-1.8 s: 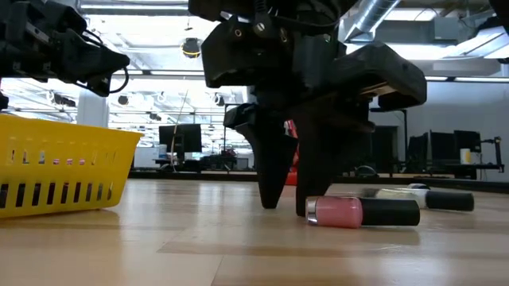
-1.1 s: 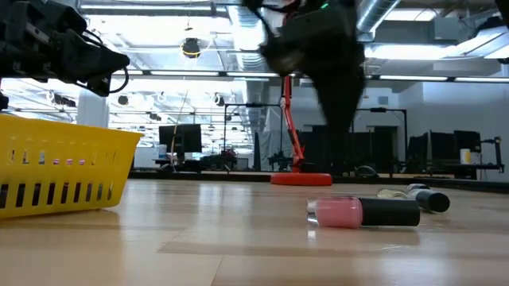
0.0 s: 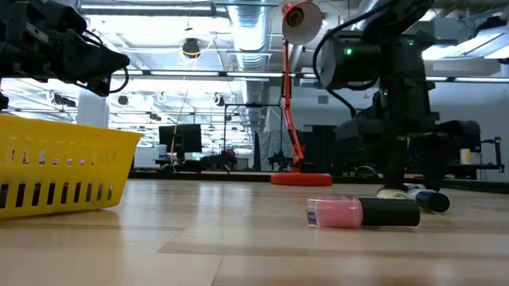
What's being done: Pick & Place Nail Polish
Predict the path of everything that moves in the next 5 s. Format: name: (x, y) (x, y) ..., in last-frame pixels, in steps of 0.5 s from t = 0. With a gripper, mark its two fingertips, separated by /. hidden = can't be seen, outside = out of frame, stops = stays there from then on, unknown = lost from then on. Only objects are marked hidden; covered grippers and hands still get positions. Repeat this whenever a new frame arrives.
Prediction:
clear nail polish bottle: (410, 189) (402, 189) (402, 189) (401, 189) (369, 172) hidden hidden hidden hidden hidden hidden
robot's right gripper: (394, 200)/(427, 199) (393, 166)/(420, 171) (410, 190)/(408, 187) (418, 210)/(415, 207) (378, 185)/(378, 184) (233, 85)/(235, 87) (160, 67)/(161, 67) (224, 38)/(227, 41) (308, 66)/(322, 73) (376, 118)/(405, 120) (396, 174)/(438, 178)

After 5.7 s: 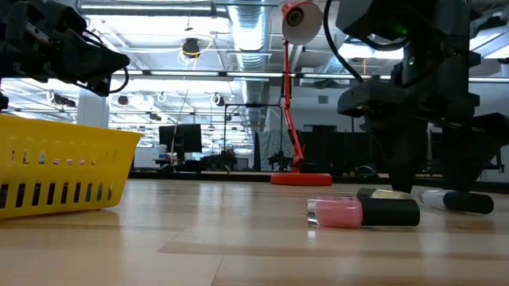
white nail polish bottle: (456, 201) (462, 201) (466, 201) (460, 197) (408, 164) (307, 98) (231, 43) (192, 10) (124, 4) hidden hidden
robot's right gripper: (401, 208)/(450, 215) (433, 214)/(465, 218) (443, 216)/(459, 217) (440, 213)/(454, 214) (392, 188)/(404, 189) (284, 103)/(295, 111) (219, 45)/(227, 55) outside/(193, 2) outside outside outside

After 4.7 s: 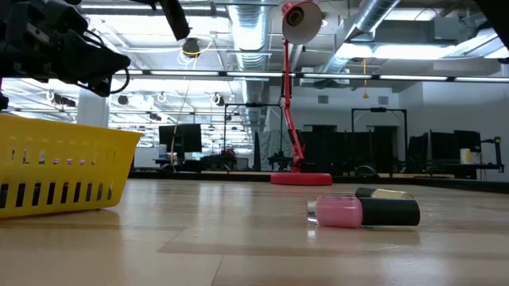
white nail polish bottle: hidden hidden (68, 59) (72, 59) (75, 62) (68, 75) (61, 87) hidden hidden hidden hidden
robot's right gripper: outside outside/(79, 13) (51, 39)/(66, 55) (54, 37)/(69, 53) (56, 40)/(71, 56) (57, 40)/(71, 55) (41, 74)/(57, 87) (40, 75)/(60, 93) (30, 40)/(73, 79) (280, 80)/(302, 91) (356, 104)/(385, 105)

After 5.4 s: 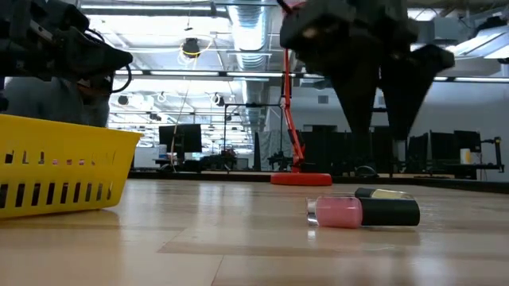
gold nail polish bottle: (385, 197) (385, 197) (352, 169) (297, 124) (175, 43) (58, 44) hidden hidden hidden hidden hidden
robot's left gripper: (131, 59)/(130, 58) (131, 58)/(130, 58) (131, 57)/(130, 56) (131, 56)/(130, 55) (131, 56)/(131, 55) (133, 63)/(133, 62) (135, 53)/(134, 52) (132, 21)/(131, 20) outside (169, 40)/(171, 32) (109, 113)/(122, 113)
robot's right gripper: (358, 140)/(395, 144) (356, 195)/(395, 196) (388, 218)/(403, 218) (288, 133)/(301, 139) (164, 38)/(174, 51) (48, 35)/(64, 53) (54, 58)/(72, 77) (56, 36)/(82, 67) outside outside outside

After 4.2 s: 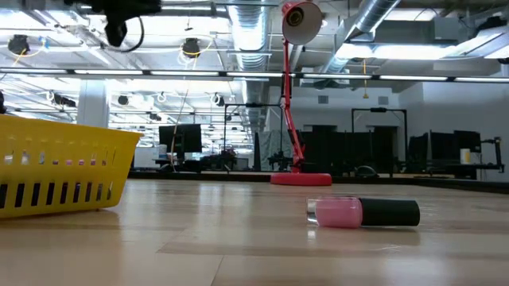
robot's left gripper: (161, 9)/(160, 4) (136, 83)/(144, 80) (88, 133)/(101, 137) (64, 163)/(82, 168) (50, 182)/(67, 187) (60, 185)/(67, 186) (87, 169)/(94, 169) (121, 100)/(123, 89) (33, 34)/(9, 12) (28, 136)/outside (46, 87)/outside

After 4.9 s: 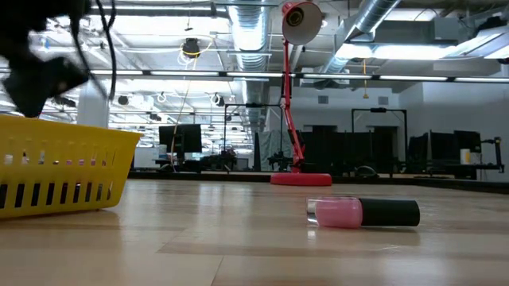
pink nail polish bottle: (363, 212) (363, 212) (363, 212) (363, 212) (363, 212) (266, 136) (160, 67) (117, 104) (73, 141) (65, 151) (56, 161)
robot's left gripper: (31, 124)/outside outside outside outside (49, 14)/(49, 14) (51, 24)/(51, 24) (61, 34)/(61, 34) (69, 38)/(69, 38) (73, 40)/(73, 40) (73, 36)/(73, 35) (74, 33)/(74, 33)
robot's right gripper: outside outside/(316, 26) (280, 74)/(278, 107) (353, 206)/(337, 205) (359, 252)/(353, 247) (299, 209)/(299, 209) (133, 44)/(143, 58) (75, 40)/(88, 55) (47, 36)/(72, 63) outside outside

